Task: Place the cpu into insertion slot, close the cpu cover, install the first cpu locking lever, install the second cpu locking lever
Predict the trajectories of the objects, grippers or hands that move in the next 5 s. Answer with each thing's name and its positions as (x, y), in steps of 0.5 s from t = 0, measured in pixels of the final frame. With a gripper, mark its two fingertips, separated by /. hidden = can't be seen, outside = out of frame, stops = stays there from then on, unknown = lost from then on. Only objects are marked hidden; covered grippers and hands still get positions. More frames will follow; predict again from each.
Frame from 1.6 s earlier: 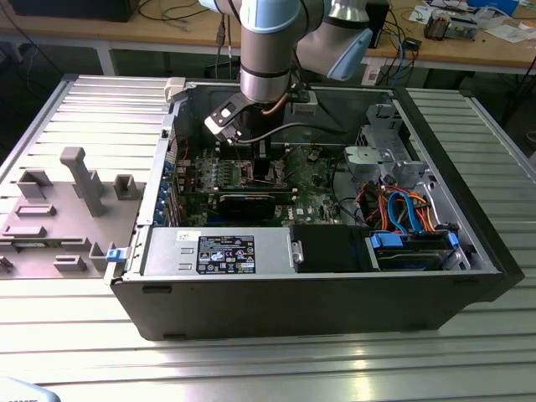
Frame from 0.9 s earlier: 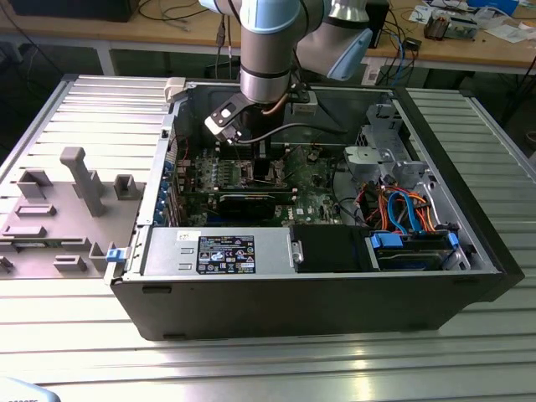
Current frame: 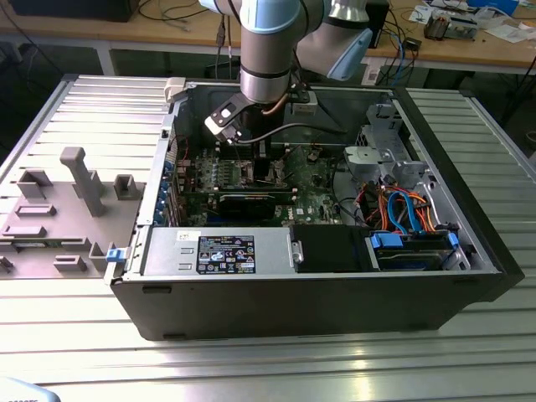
gripper: (258, 182)/(257, 165) (258, 181)/(257, 164) (259, 181)/(258, 163) (259, 181)/(258, 163) (259, 177)/(258, 159) (259, 173)/(258, 160) (259, 169)/(258, 164) (259, 167)/(259, 166) stops

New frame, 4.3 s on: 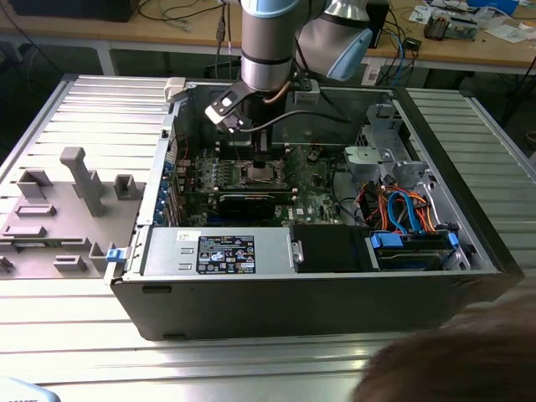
gripper: (259, 166)/(259, 166) (259, 165)/(259, 164) (259, 159)/(259, 158) (260, 153)/(260, 153) (260, 149)/(260, 149) (260, 145)/(260, 145) (260, 145)/(260, 145) (260, 145)/(260, 145) (261, 145)/(261, 145) (265, 145)/(265, 145) (268, 145)/(268, 145)

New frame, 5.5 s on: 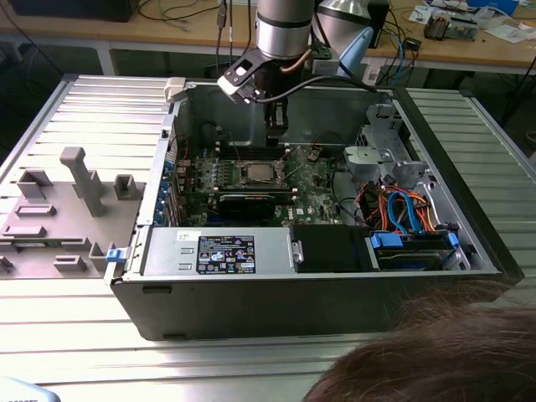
gripper: (271, 145)/(271, 145) (273, 145)/(273, 145) (276, 145)/(276, 145) (278, 145)/(278, 145) (281, 145)/(281, 145) (283, 145)/(283, 145) (286, 145)/(286, 145) (290, 145)/(290, 144) (295, 145)/(294, 145) (299, 145)/(299, 145) (304, 145)/(304, 145)

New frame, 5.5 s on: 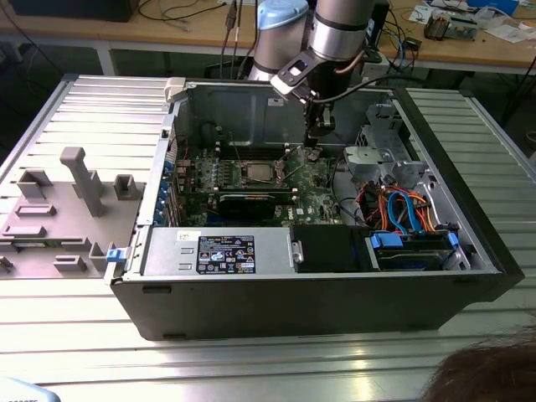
metal CPU socket cover: (292, 162) (292, 162) (292, 162) (292, 162) (292, 162) (292, 162) (291, 162) (286, 161) (283, 160) stops
gripper: (308, 145)/(308, 145) (312, 145)/(312, 145) (318, 145)/(318, 145) (322, 145)/(322, 145) (323, 146)/(323, 146) (320, 150)/(320, 149) (312, 153)/(312, 153) (303, 154)/(303, 154) (299, 154)/(299, 154) stops

